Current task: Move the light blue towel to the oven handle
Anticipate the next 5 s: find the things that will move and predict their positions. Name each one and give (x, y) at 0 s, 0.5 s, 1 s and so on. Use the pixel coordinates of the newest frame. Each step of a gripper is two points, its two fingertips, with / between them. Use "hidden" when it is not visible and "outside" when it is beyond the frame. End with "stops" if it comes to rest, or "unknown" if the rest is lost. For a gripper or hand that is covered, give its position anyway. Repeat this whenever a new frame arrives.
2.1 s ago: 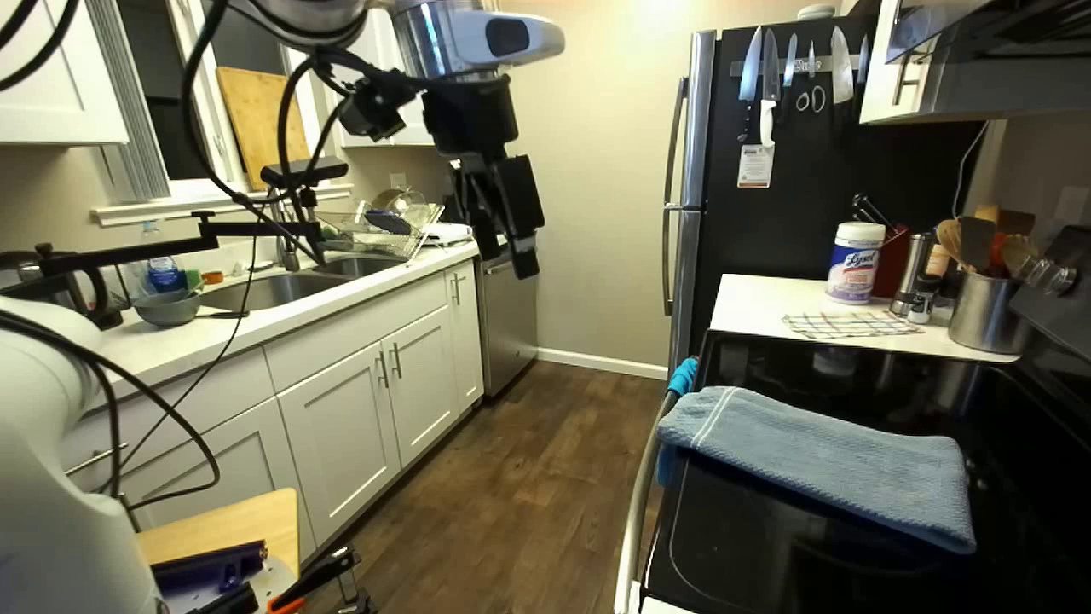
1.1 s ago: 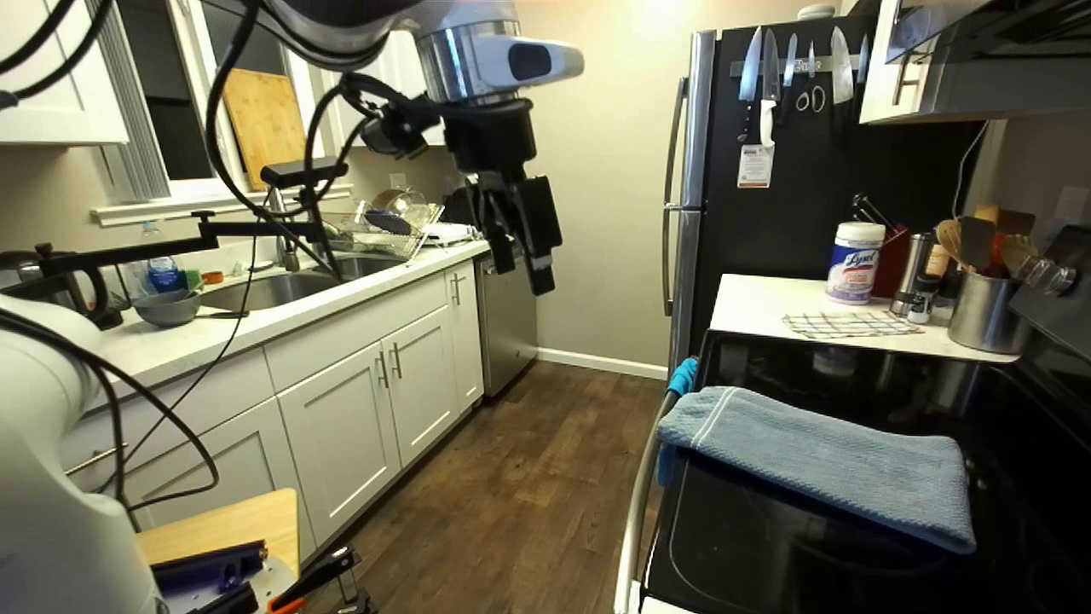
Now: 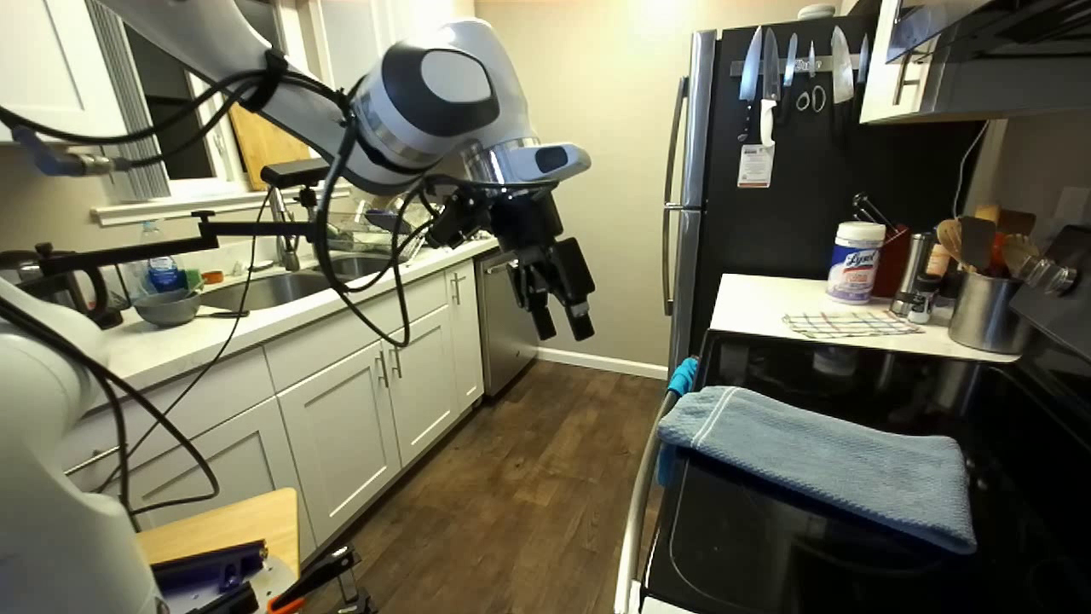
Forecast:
gripper: (584, 338)/(551, 338) (603, 345)/(567, 353) (637, 361)/(596, 372) (647, 373)/(605, 382) (646, 372)/(607, 380) (643, 373)/(611, 378) (653, 389)/(625, 396) (672, 406)/(643, 414) (705, 390)/(675, 406) (710, 397)/(681, 413) (715, 392)/(686, 408)

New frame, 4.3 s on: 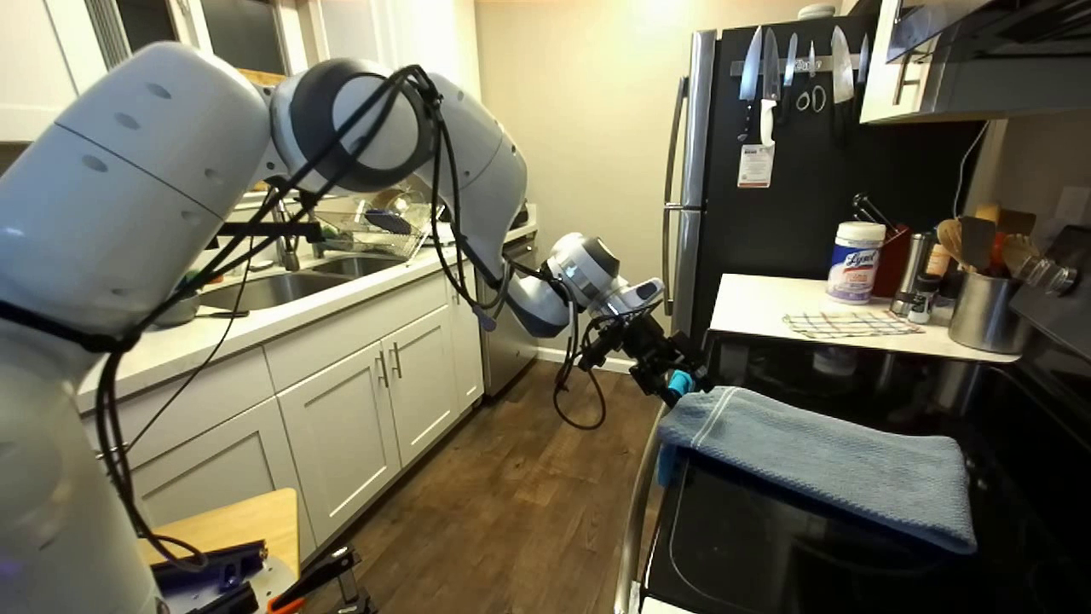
light blue towel: (822, 459) (822, 459) (822, 459) (822, 459) (822, 459) (818, 457) (814, 455) (804, 449) (788, 439) (761, 420) (731, 392)
gripper: (710, 390)/(680, 407) (713, 398)/(684, 414) (715, 389)/(686, 405) (710, 391)/(679, 410) (707, 393)/(677, 413) (705, 402)/(686, 414) (698, 404)/(695, 406) (694, 378)/(691, 379) (683, 357)/(680, 358) (655, 321)/(652, 322) (638, 274)/(635, 275)

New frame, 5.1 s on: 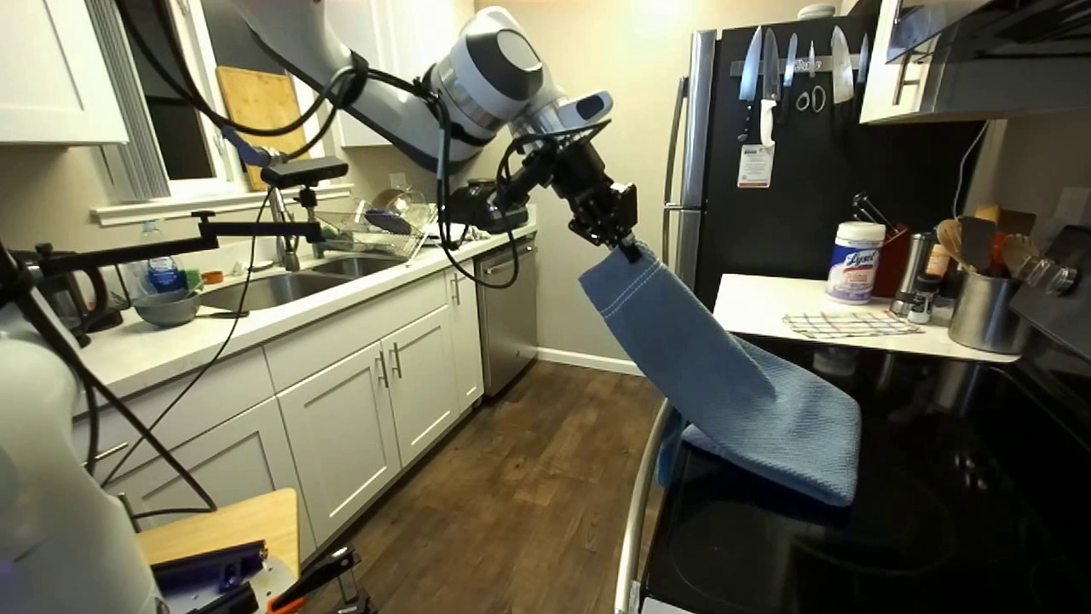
light blue towel: (725, 384) (691, 357) (668, 331) (641, 302) (600, 292) (566, 266) (607, 282) (627, 282) (630, 268) (640, 258) (660, 244)
gripper: (636, 262)/(633, 263) (614, 212)/(611, 214) (590, 172)/(587, 174) (570, 124)/(567, 127) (548, 81)/(546, 84) (566, 67)/(563, 70) (605, 59)/(602, 63) (618, 57)/(615, 61) (630, 31)/(627, 35) (651, 14)/(647, 18) outside

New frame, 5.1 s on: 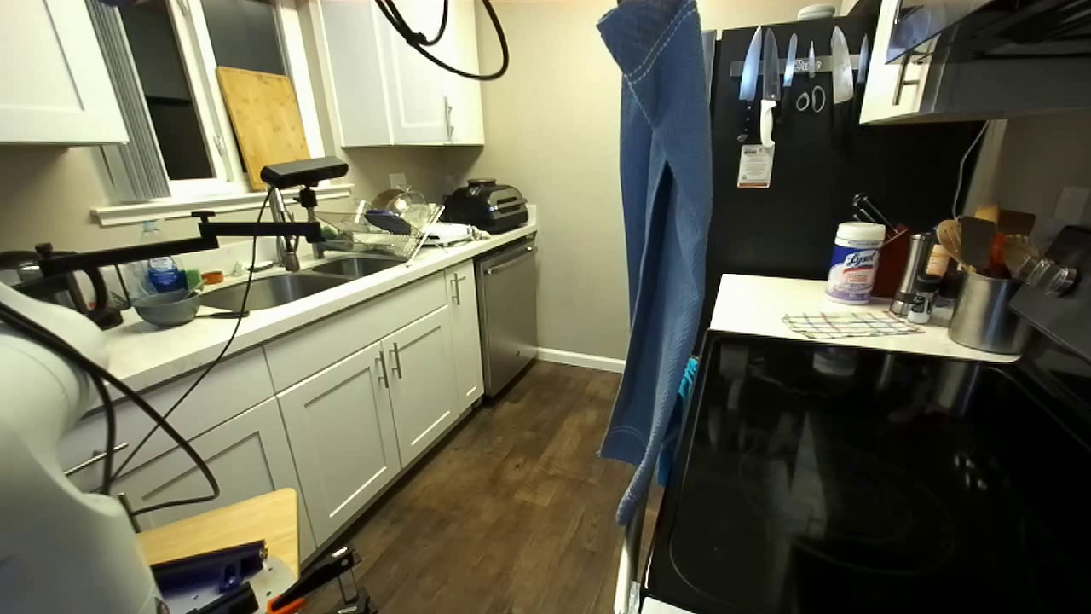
light blue towel: (663, 242) (676, 244) (678, 288) (676, 341) (665, 376) (649, 392) (630, 403) (612, 416) (609, 436) (605, 442) (602, 453)
gripper: outside outside (693, 64)/(690, 66) (693, 168)/(690, 169) (688, 229)/(685, 229) (661, 255)/(658, 256) (600, 283)/(597, 283) (539, 319)/(537, 319) (521, 379)/(518, 378) (510, 396)/(507, 395) (491, 387)/(488, 386)

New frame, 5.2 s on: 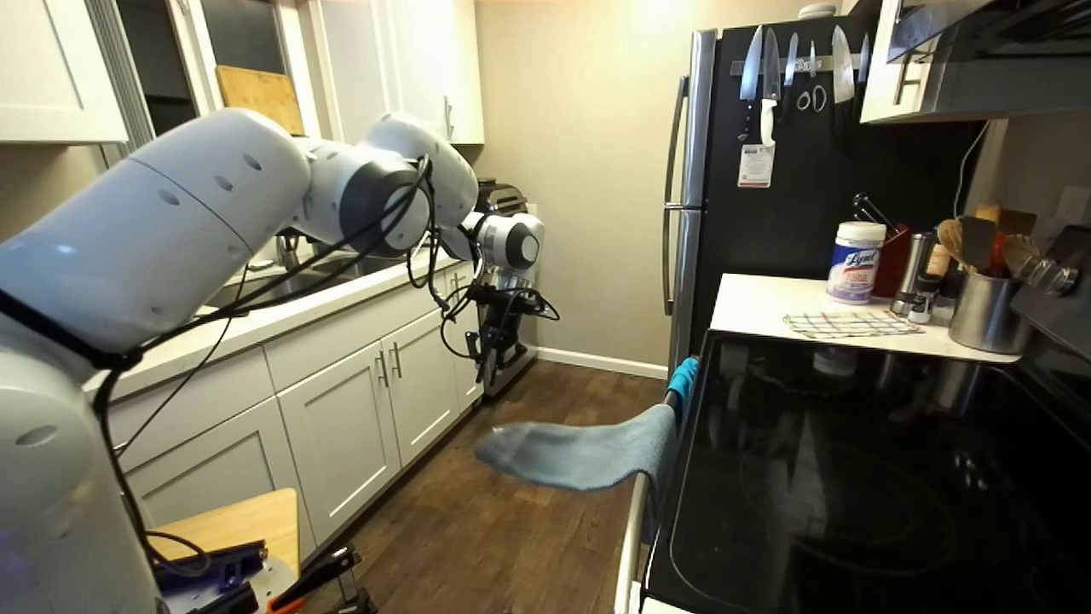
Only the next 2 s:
light blue towel: (602, 460) (635, 478) (649, 480) stops
gripper: (491, 387)/(480, 384) (503, 386)/(474, 378) (538, 370)/(502, 363) (557, 365)/(524, 358) (564, 363)/(534, 355)

